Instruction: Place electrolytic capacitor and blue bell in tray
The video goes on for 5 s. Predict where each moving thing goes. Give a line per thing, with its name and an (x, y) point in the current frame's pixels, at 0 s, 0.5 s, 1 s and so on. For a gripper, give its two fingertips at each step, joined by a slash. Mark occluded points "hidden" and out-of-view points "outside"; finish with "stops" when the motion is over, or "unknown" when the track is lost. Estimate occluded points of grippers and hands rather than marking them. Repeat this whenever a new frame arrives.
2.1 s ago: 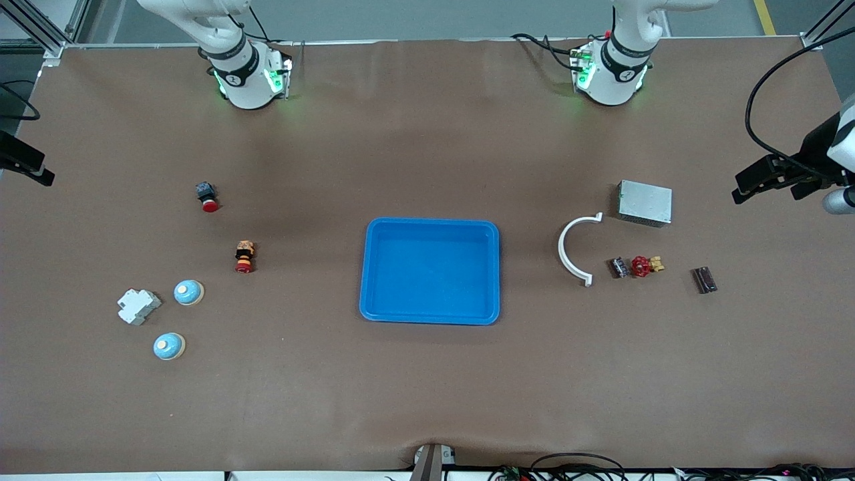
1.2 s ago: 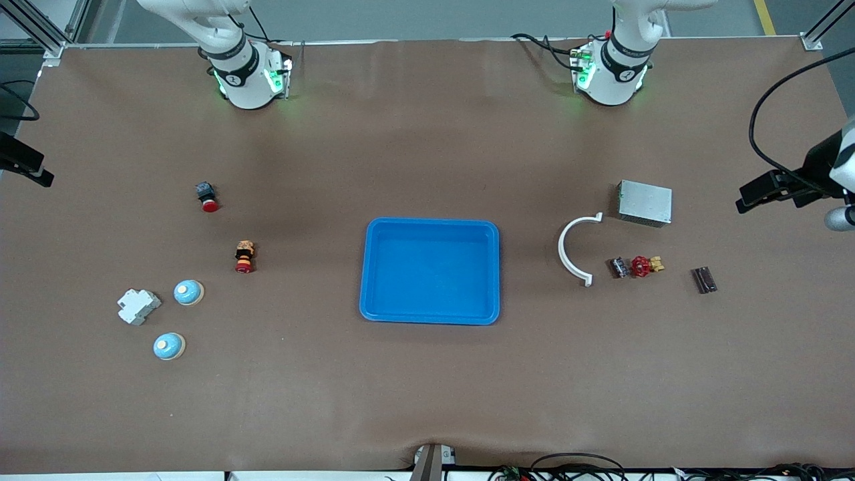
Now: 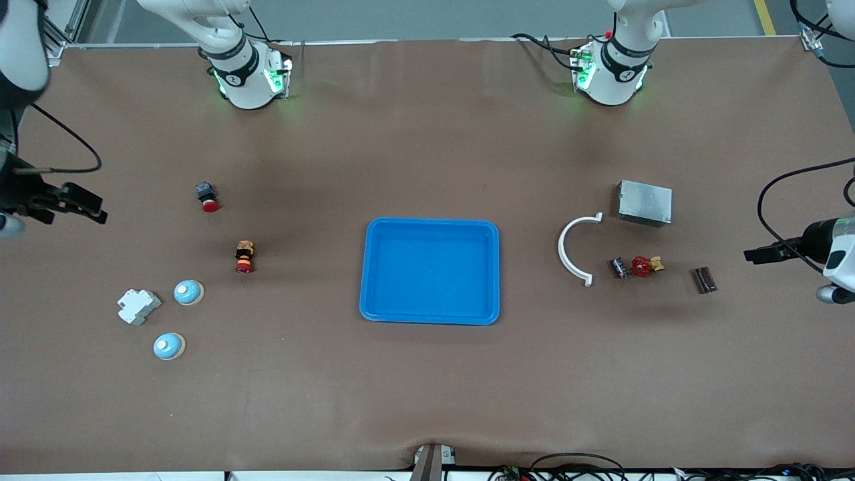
blue bell: (168, 346) (168, 346) (168, 346) (168, 346) (168, 346) (168, 346) (168, 346) (167, 347) (196, 346) (234, 331) (288, 296)
black electrolytic capacitor: (704, 279) (704, 279) (704, 279) (704, 279) (704, 279) (704, 279) (704, 280) (704, 282) (701, 281) (689, 276) (626, 279)
robot's left gripper: (748, 256)/(787, 245) (731, 273)/(767, 261) (710, 286)/(741, 270) (696, 282)/(728, 267) (695, 285)/(727, 271) (691, 286)/(722, 273) (696, 286)/(715, 278) (702, 288)/(713, 283) (698, 289)/(709, 284) (691, 279)/(702, 271) (621, 277)/(631, 267)
robot's right gripper: (55, 220)/(104, 219) (111, 264)/(152, 264) (129, 298)/(168, 298) (143, 326)/(180, 325) (152, 336)/(189, 336) (146, 344)/(183, 345) (146, 346)/(182, 347) (155, 346)/(179, 347) (175, 346)/(200, 348) (223, 331)/(248, 336) (281, 287)/(306, 295)

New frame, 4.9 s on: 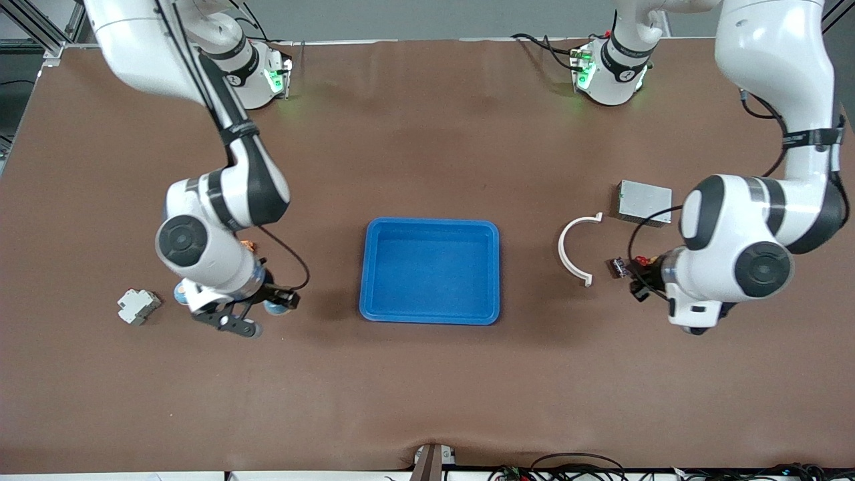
blue bell: (277, 302) (347, 266) (377, 256) (390, 251) (397, 249) stops
black electrolytic capacitor: (637, 281) (569, 270) (513, 267) (484, 266) (469, 269) hidden hidden hidden hidden (469, 259) (469, 259)
robot's left gripper: (634, 279)/(644, 270) (568, 267)/(577, 257) (517, 265)/(526, 254) (484, 262)/(492, 251) (468, 271)/(474, 260) (464, 270)/(470, 260) (468, 267)/(474, 257) (466, 264)/(472, 254) (465, 267)/(473, 253) (464, 276)/(483, 246) (502, 256)/(530, 227)
robot's right gripper: (269, 295)/(293, 303) (340, 258)/(362, 268) (365, 247)/(386, 259) (379, 243)/(399, 254) (385, 240)/(405, 251) (389, 241)/(408, 253) (391, 239)/(411, 251) (392, 239)/(412, 251) (389, 238)/(417, 256) (369, 256)/(401, 271) (292, 297)/(327, 307)

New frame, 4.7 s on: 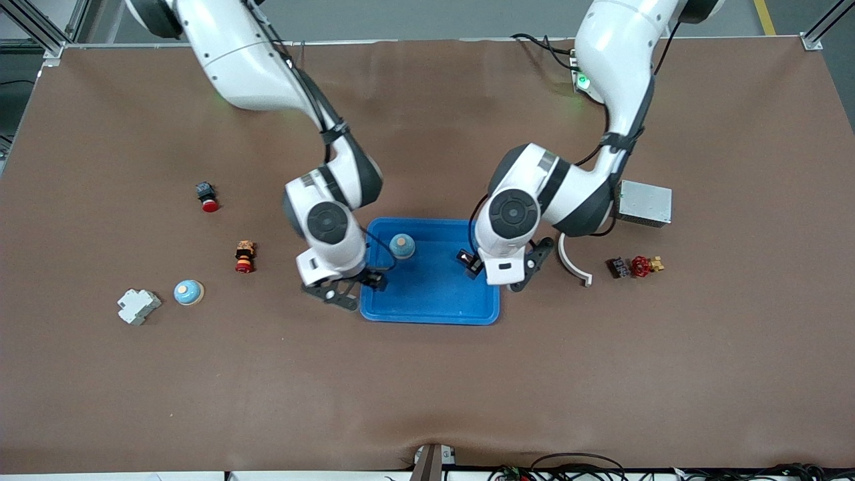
robot's left gripper: (475, 268)/(497, 237) (522, 252)/(554, 224) (585, 258)/(623, 236) (632, 272)/(672, 253) (627, 284)/(663, 269) (611, 285)/(644, 271) (602, 286)/(633, 269) (599, 285)/(628, 267) stops
robot's right gripper: (342, 273)/(376, 286) (255, 305)/(292, 311) (195, 308)/(233, 310) (169, 305)/(206, 305) (162, 296)/(198, 296) (167, 290)/(202, 291) (167, 289)/(202, 290) (166, 289)/(201, 290) (166, 291)/(200, 292) (166, 290)/(201, 291) (175, 291)/(197, 292)

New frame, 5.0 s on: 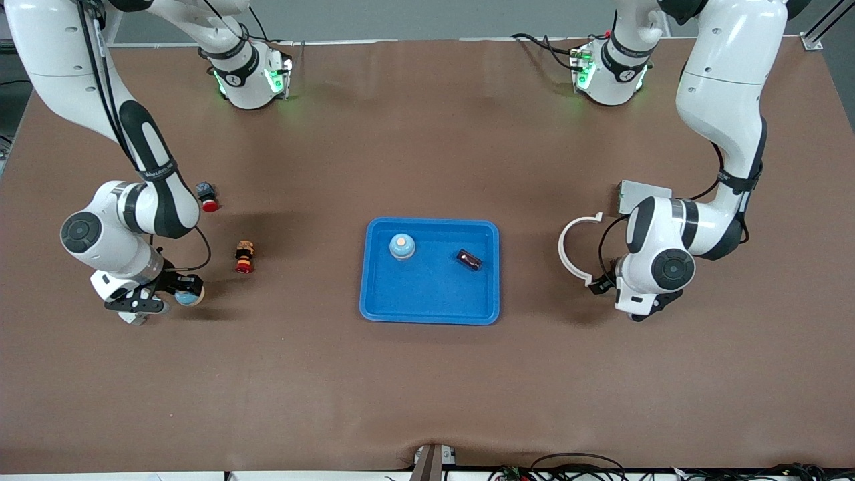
blue bell: (188, 291) (225, 287) (262, 282) (300, 278) (345, 273) (378, 276) (389, 282) stops
black electrolytic capacitor: (616, 270) (615, 272) (613, 274) (612, 277) (617, 283) (611, 286) (599, 291) (557, 292) (516, 293) (480, 294) (476, 292)
robot's left gripper: (597, 283)/(626, 264) (602, 281)/(619, 269) (605, 279)/(615, 272) (607, 281)/(618, 274) (616, 285)/(627, 277) (607, 287)/(618, 277) (596, 294)/(605, 282) (552, 305)/(559, 293) (504, 308)/(511, 296) (476, 306)/(482, 294) (462, 304)/(468, 293)
robot's right gripper: (175, 291)/(197, 292) (186, 290)/(208, 291) (230, 280)/(252, 284) (287, 271)/(309, 278) (331, 265)/(352, 274) (368, 266)/(388, 277) (379, 273)/(398, 285) (384, 272)/(403, 285) (386, 272)/(404, 284) (387, 272)/(405, 285) (383, 268)/(410, 289)

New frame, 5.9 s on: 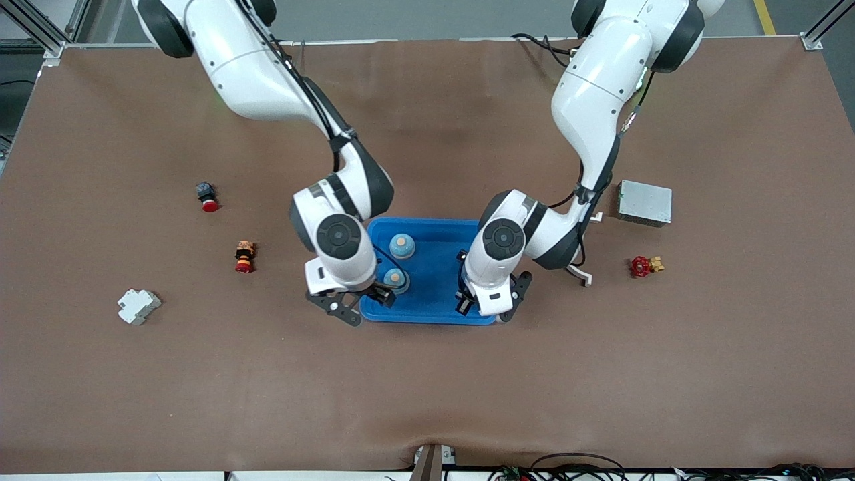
robot's left gripper: (464, 305)/(470, 295) (464, 307)/(471, 294) (458, 319)/(475, 289) (465, 316)/(482, 285) (483, 301)/(510, 273) (541, 270)/(574, 242) (623, 234)/(665, 212) (669, 211)/(713, 196) (702, 188)/(747, 180) (712, 164)/(760, 159) (704, 158)/(752, 157)
robot's right gripper: (348, 282)/(380, 300) (289, 290)/(326, 303) (237, 303)/(277, 309) (167, 316)/(213, 313) (122, 302)/(169, 299) (83, 287)/(135, 284) (26, 251)/(81, 250) outside/(57, 219) (2, 209)/(61, 208) (9, 203)/(66, 202) (20, 189)/(74, 188)

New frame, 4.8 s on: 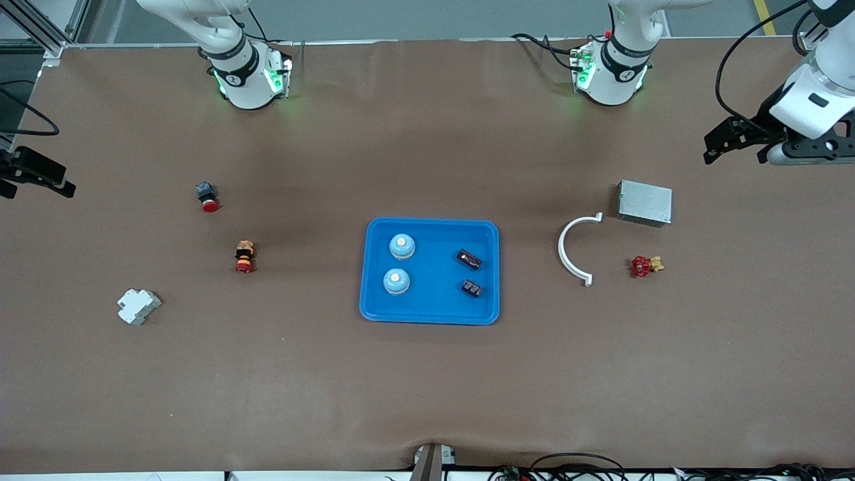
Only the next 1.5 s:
robot's left gripper: (707, 161)/(756, 160) (718, 164)/(770, 163) (730, 178)/(785, 178) (722, 186)/(774, 184)

